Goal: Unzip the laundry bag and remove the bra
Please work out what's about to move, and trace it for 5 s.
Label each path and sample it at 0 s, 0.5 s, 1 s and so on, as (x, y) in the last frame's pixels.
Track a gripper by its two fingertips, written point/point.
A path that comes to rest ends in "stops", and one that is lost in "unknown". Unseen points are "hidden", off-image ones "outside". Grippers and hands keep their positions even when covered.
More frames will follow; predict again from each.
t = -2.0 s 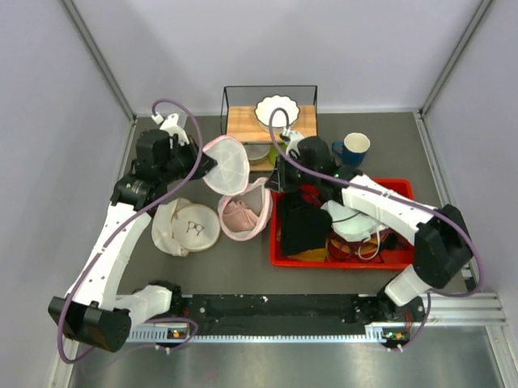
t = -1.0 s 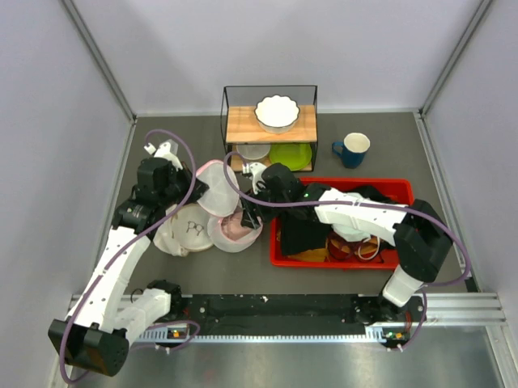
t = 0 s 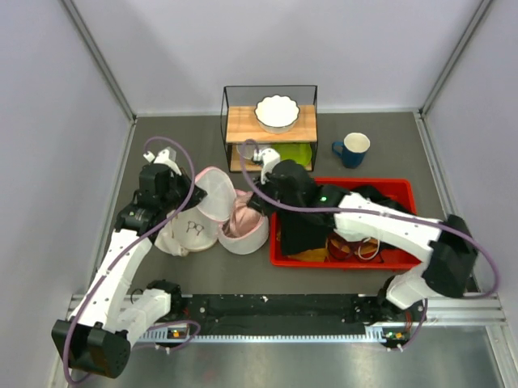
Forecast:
pink satin bra: (243, 217) (249, 199) (302, 180) (342, 173) (323, 147) (339, 163) (333, 193) (315, 202) (305, 204) stops
robot's right gripper: (249, 204)/(249, 203) (258, 183)/(258, 182) (322, 153)/(323, 153) (367, 161)/(368, 161) (327, 125)/(328, 125) (366, 153)/(366, 153) (346, 184)/(346, 184) (306, 186)/(306, 186) (299, 184)/(300, 184) (292, 198)/(300, 197) (286, 178)/(308, 174)

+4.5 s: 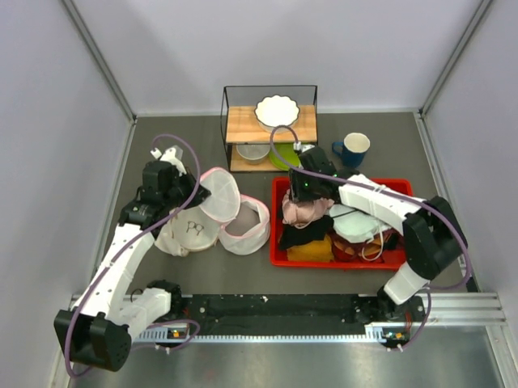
white mesh laundry bag with pink trim: (233, 211) (232, 212) (229, 215) (227, 214) (227, 213) (227, 218) (227, 220) (227, 221) (228, 219) (230, 213) (225, 207)
grey-taupe bra: (244, 221) (244, 221) (242, 222) (241, 223) (243, 213) (246, 216) (247, 219) (246, 218) (246, 212) (241, 161) (308, 140)
robot's left gripper: (209, 192)/(209, 192) (205, 194)/(205, 194) (203, 202)/(203, 202) (199, 201)/(199, 201) (193, 202)/(193, 202) (194, 207)/(194, 207) (196, 207)/(196, 207) (196, 207)/(196, 207) (196, 206)/(196, 206) (197, 206)/(197, 206) (195, 196)/(195, 196)
robot's right gripper: (291, 197)/(301, 196) (286, 179)/(306, 175) (245, 218)/(248, 216) (236, 229)/(250, 222) (242, 209)/(243, 209) (242, 186)/(242, 186) (233, 197)/(256, 185) (246, 220)/(263, 208) (252, 208)/(253, 207) (258, 155)/(258, 154) (315, 136)/(316, 135)

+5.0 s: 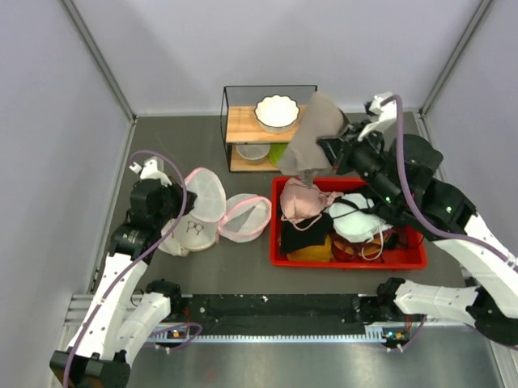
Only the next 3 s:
grey-taupe bra: (312, 138) (341, 190) (339, 222) (340, 226) (342, 226) (343, 224) (343, 219)
robot's left gripper: (194, 195)/(194, 195) (197, 184)/(197, 184) (200, 194)/(200, 194) (200, 194)/(200, 194) (199, 194)/(199, 194) (196, 177)/(206, 172) (168, 183)/(192, 171)
robot's right gripper: (320, 137)/(320, 137) (346, 191)/(347, 191) (335, 233)/(336, 233) (325, 223)/(346, 222) (325, 205)/(355, 202) (327, 190)/(360, 188) (344, 168)/(376, 172)

